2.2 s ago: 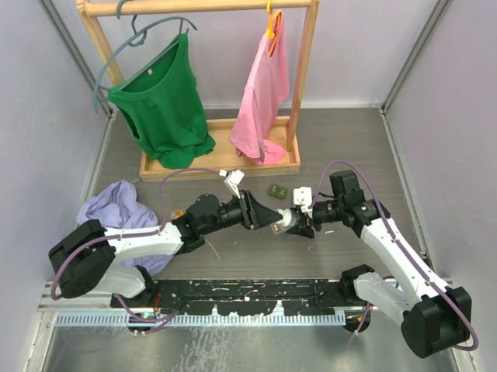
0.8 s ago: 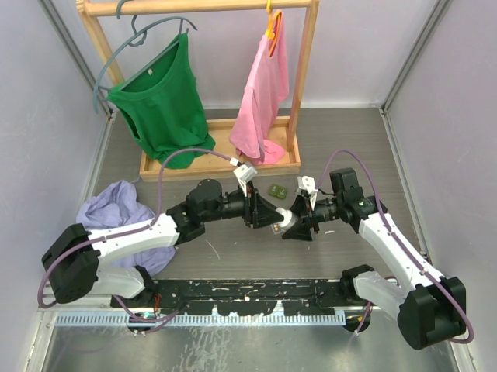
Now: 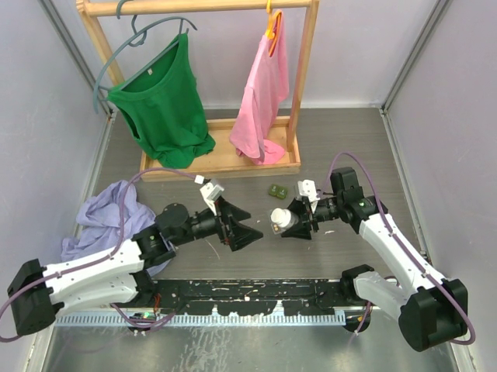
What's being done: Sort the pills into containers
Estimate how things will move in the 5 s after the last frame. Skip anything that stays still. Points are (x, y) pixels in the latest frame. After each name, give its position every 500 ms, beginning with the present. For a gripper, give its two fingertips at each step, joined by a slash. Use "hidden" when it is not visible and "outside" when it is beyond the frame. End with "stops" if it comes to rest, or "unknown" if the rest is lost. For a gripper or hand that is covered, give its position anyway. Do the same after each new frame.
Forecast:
robot's left gripper: (250, 215)/(262, 232) (238, 211)/(251, 217) (245, 215)/(261, 216) (254, 214)/(273, 213) (262, 213)/(280, 211) (271, 213)/(284, 211) (277, 215)/(286, 214) (278, 215)/(286, 215) (279, 214)/(285, 218) (280, 211)/(286, 219) (267, 210)/(280, 231)

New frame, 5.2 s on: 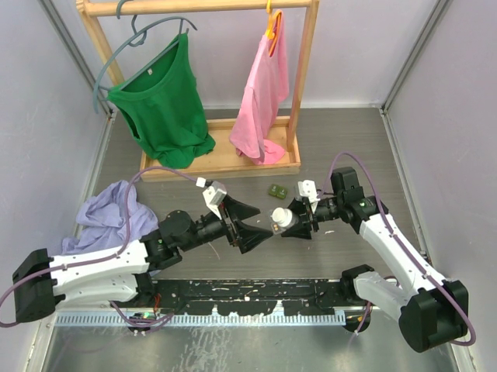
robot's left gripper: (260, 211)/(272, 231) (254, 211)/(268, 218) (266, 210)/(283, 207) (273, 211)/(286, 208) (277, 212)/(285, 211) (280, 211)/(285, 215) (275, 210)/(284, 225) (249, 205)/(262, 222) (249, 210)/(262, 216) (262, 209)/(281, 212) (264, 209)/(286, 207)

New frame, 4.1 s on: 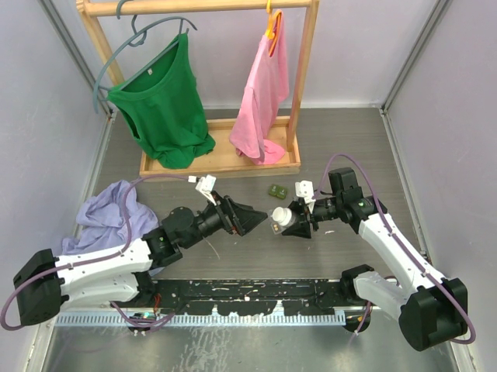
robot's left gripper: (253, 208)/(266, 213) (263, 209)/(283, 211) (266, 209)/(287, 207) (270, 210)/(285, 207) (272, 210)/(285, 209) (275, 212)/(284, 211) (277, 213)/(285, 215) (282, 210)/(287, 218) (265, 204)/(277, 221) (253, 205)/(269, 209) (265, 209)/(285, 210)

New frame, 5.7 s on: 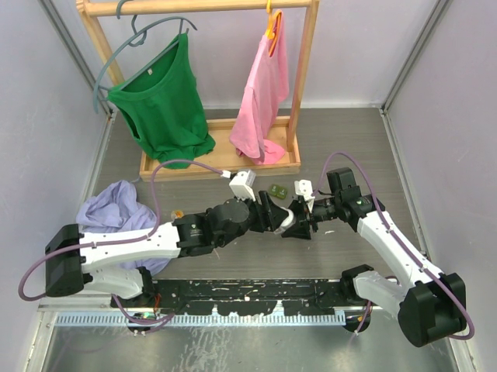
robot's left gripper: (273, 210)/(287, 212) (277, 212)/(287, 214) (280, 216)/(286, 225) (268, 212)/(282, 239) (255, 210)/(270, 229) (259, 208)/(281, 215) (267, 211)/(289, 215) (275, 213)/(288, 215) (279, 214)/(288, 218) (283, 214)/(287, 224) (279, 213)/(287, 234)

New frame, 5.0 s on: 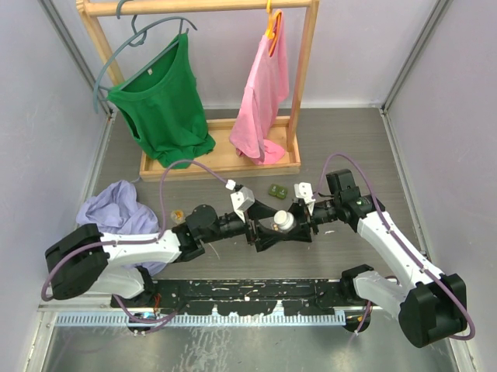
robot's left gripper: (279, 213)/(287, 234) (265, 207)/(277, 225) (264, 210)/(287, 221) (266, 209)/(289, 215) (272, 209)/(287, 214) (276, 211)/(286, 214) (278, 213)/(286, 219) (272, 208)/(289, 228) (259, 207)/(276, 219) (253, 207)/(274, 209) (255, 208)/(276, 208)

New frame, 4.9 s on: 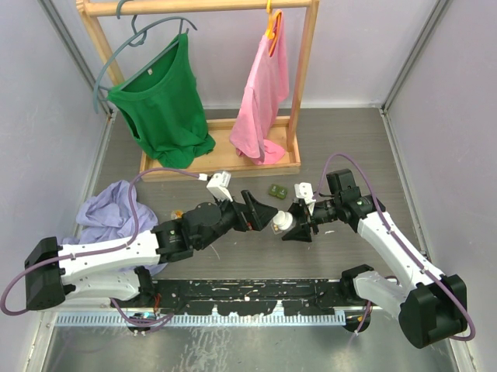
robot's left gripper: (255, 208)/(276, 209) (256, 207)/(277, 207) (263, 207)/(284, 206) (271, 209)/(287, 209) (277, 213)/(288, 213) (282, 214)/(289, 219) (283, 213)/(290, 227) (268, 209)/(281, 228) (261, 210)/(275, 220) (260, 205)/(280, 209) (260, 208)/(281, 211)

